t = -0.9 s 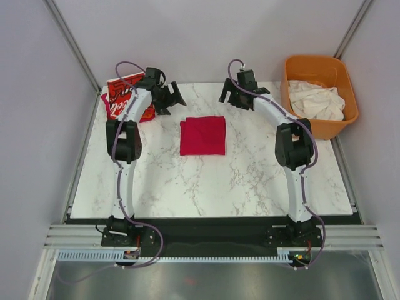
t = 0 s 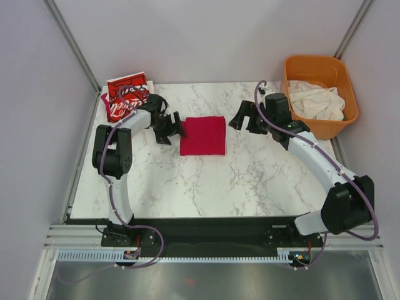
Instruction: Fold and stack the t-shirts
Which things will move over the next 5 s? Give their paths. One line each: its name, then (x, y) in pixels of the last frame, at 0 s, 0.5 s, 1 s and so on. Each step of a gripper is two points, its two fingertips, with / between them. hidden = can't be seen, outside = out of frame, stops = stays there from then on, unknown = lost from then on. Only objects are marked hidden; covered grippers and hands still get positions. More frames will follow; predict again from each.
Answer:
folded plain red t-shirt: (202, 136) (206, 135) (210, 134) (211, 134) (211, 134) (211, 134) (211, 134) (211, 134) (211, 134) (209, 131) (197, 117)
robot's left gripper: (172, 144)/(186, 138) (174, 144)/(188, 138) (195, 134)/(202, 129) (196, 133)/(202, 128) (193, 132)/(200, 127) (167, 67)/(175, 67) (175, 105)/(186, 101) (184, 135)/(195, 129) (194, 129)/(199, 126) (197, 125)/(197, 125) (189, 104)/(189, 104)
robot's right gripper: (231, 124)/(248, 127) (232, 130)/(250, 132) (232, 131)/(250, 134) stops

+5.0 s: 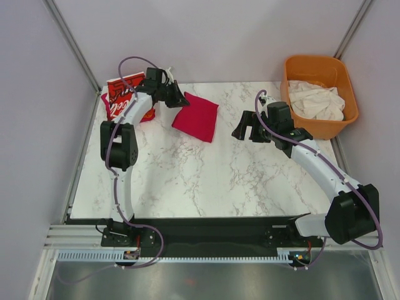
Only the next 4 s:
folded plain red t-shirt: (197, 117) (176, 99) (153, 91) (133, 89) (128, 87) (130, 92) (127, 95) stops
robot's left gripper: (189, 104)/(189, 104) (173, 84)/(173, 84) (139, 78)/(139, 78) (118, 81)/(118, 81) (112, 74)/(112, 74) (111, 90)/(111, 90) (104, 105)/(116, 94) (87, 98)/(102, 85) (129, 123)/(148, 121)
robot's right gripper: (233, 134)/(251, 135) (233, 134)/(250, 136) (232, 135)/(249, 136) (231, 135)/(248, 136) (231, 135)/(247, 137) (230, 136)/(247, 138) (230, 137)/(247, 138) (230, 137)/(247, 138) (221, 135)/(237, 130)

